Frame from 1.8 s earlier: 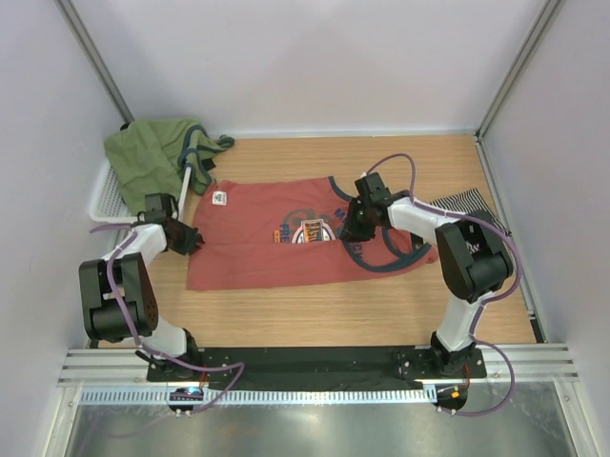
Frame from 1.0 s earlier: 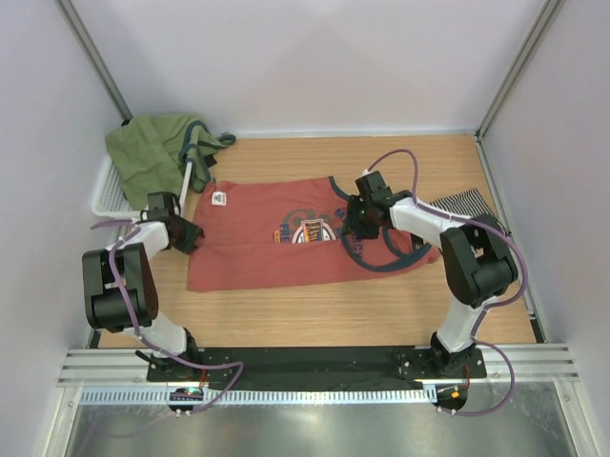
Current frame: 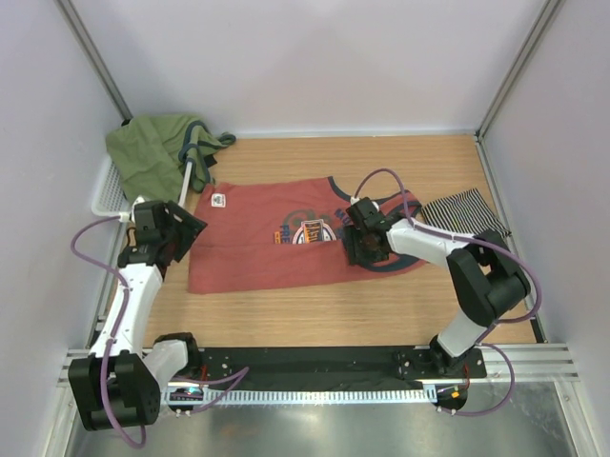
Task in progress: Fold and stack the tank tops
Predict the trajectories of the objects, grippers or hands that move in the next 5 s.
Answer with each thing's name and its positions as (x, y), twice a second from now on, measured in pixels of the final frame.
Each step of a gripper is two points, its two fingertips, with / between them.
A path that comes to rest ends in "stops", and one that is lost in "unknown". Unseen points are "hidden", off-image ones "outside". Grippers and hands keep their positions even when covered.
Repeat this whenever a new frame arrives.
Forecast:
red tank top with navy trim: (304, 236) (315, 242) (322, 247) (322, 247) (322, 247) (322, 247) (322, 247) (321, 246) (321, 246) (321, 246) (322, 252)
robot's left gripper: (190, 243)/(204, 223) (194, 242)/(208, 223) (204, 210)/(216, 195) (210, 190)/(221, 180) (215, 188)/(225, 179) (218, 193)/(228, 186) (219, 195)/(225, 191) (219, 194)/(219, 193) (219, 194)/(219, 194) (220, 193)/(220, 193) (213, 206)/(213, 206)
robot's right gripper: (353, 263)/(371, 261) (364, 269)/(383, 271) (365, 246)/(385, 249) (357, 193)/(369, 198) (344, 186)/(355, 190) (349, 187)/(356, 190) (350, 189)/(353, 190) (349, 188)/(351, 189) (348, 188)/(349, 188) (350, 188)/(350, 188) (358, 206)/(359, 207)

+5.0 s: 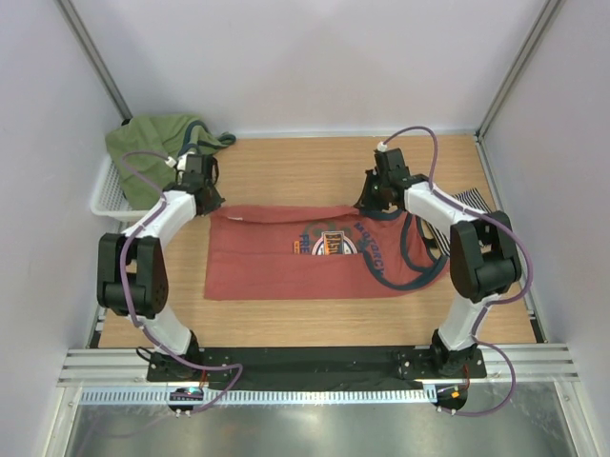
robot's left gripper: (213, 206)/(214, 206) (210, 216)/(210, 216) (210, 223)/(210, 223) (207, 224)/(207, 224) (208, 243)/(208, 243) (203, 266)/(214, 258) (207, 258)/(220, 249) (223, 266)/(224, 265) (224, 277)/(224, 277) (222, 278)/(224, 277) (226, 256)/(229, 254)
robot's right gripper: (358, 206)/(359, 206) (359, 219)/(360, 219) (361, 228)/(362, 228) (362, 231)/(363, 231) (365, 253)/(366, 253) (365, 267)/(374, 269) (361, 256)/(373, 259) (361, 270)/(362, 270) (364, 280)/(364, 280) (354, 265)/(364, 265) (355, 281)/(364, 281)

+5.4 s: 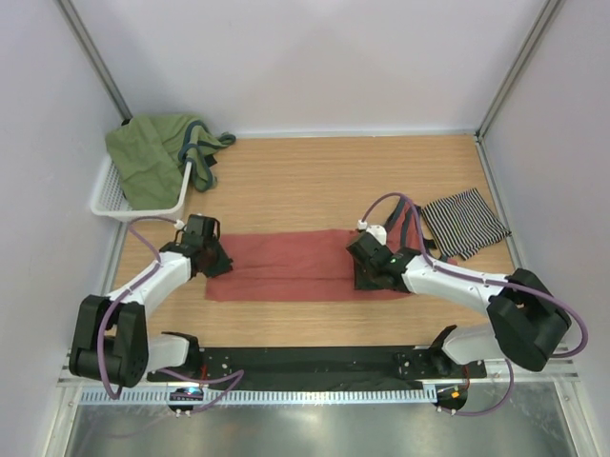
red tank top with navy trim: (324, 263) (323, 266) (324, 270) (317, 269) (302, 267) (294, 267) (293, 262) (296, 250) (297, 247) stops
robot's left gripper: (229, 268)/(230, 267) (229, 279)/(231, 278) (225, 282)/(227, 281) (212, 278)/(218, 274) (202, 262)/(218, 249) (208, 266)/(224, 254) (208, 264)/(224, 253) (213, 265)/(228, 254) (216, 265)/(232, 256) stops
robot's right gripper: (357, 284)/(365, 283) (326, 263)/(334, 262) (332, 284)/(341, 283) (337, 275)/(353, 274) (300, 272)/(317, 268) (348, 276)/(370, 278) (384, 280)/(399, 286) (383, 199)/(396, 204) (358, 152)/(378, 159) (330, 170)/(350, 175) (333, 172)/(341, 173)

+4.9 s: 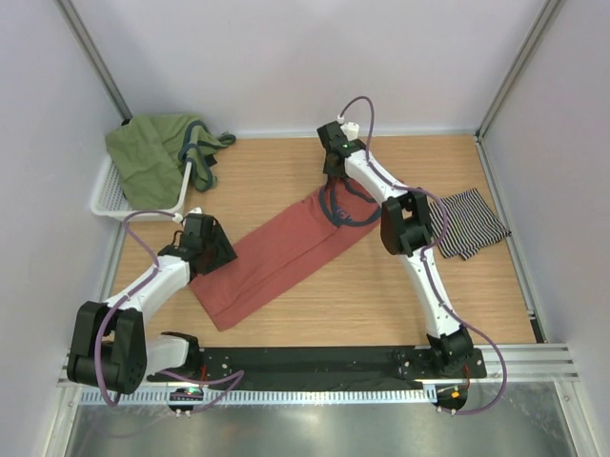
robot's right gripper: (332, 173)/(344, 175) (333, 176)/(333, 176) (350, 172)/(350, 172) (361, 183)/(369, 187) (363, 161)/(372, 165) (347, 162)/(360, 163) (354, 157)/(359, 157) (360, 161)/(360, 161) (380, 155)/(380, 155) (381, 166)/(382, 166) (386, 165)/(392, 172)

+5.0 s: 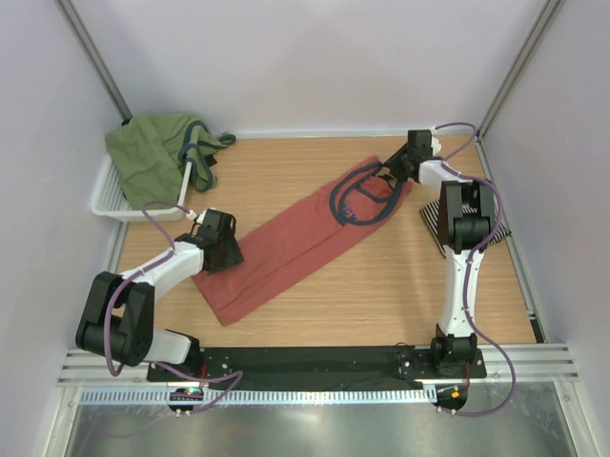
red tank top with navy trim: (304, 240) (304, 240) (304, 240) (300, 241) (304, 227) (306, 221) (316, 228) (324, 236) (327, 240) (324, 229) (324, 228)
robot's left gripper: (221, 267)/(238, 260) (212, 258)/(231, 248) (197, 273)/(214, 258) (191, 271)/(206, 254) (198, 273)/(212, 259) (219, 268)/(231, 259) (252, 282)/(252, 282) (275, 313)/(275, 313) (278, 316)/(293, 311) (263, 310)/(286, 302) (259, 314)/(284, 307)
robot's right gripper: (386, 166)/(391, 172) (389, 170)/(402, 180) (386, 208)/(399, 216) (377, 214)/(384, 218) (374, 169)/(386, 177) (375, 195)/(390, 203) (370, 208)/(383, 215) (361, 206)/(373, 211) (358, 200)/(359, 201) (342, 190)/(355, 194) (360, 270)/(375, 271)

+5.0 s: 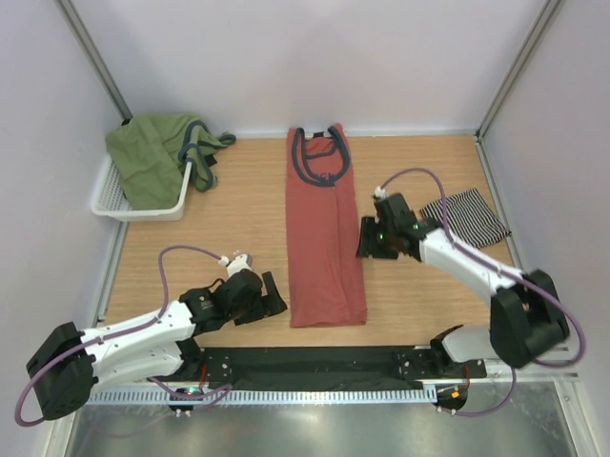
red tank top with navy trim: (324, 228) (324, 228) (324, 228) (323, 228) (321, 222) (321, 210) (320, 196) (320, 191) stops
robot's left gripper: (258, 313)/(285, 305) (268, 323)/(291, 317) (280, 321)/(298, 316) (291, 321)/(293, 320) (294, 302)/(294, 302) (280, 255)/(280, 255) (283, 219)/(283, 219) (290, 196)/(291, 196) (292, 191)/(292, 191) (293, 190)/(293, 190) (281, 193)/(299, 183)
robot's right gripper: (358, 254)/(373, 256) (359, 318)/(370, 318) (361, 321)/(365, 321) (357, 322)/(357, 322) (355, 305)/(356, 305) (357, 252)/(358, 252) (356, 217)/(356, 217) (353, 198)/(353, 198) (355, 189)/(355, 189) (353, 186)/(354, 186) (344, 181)/(362, 185)

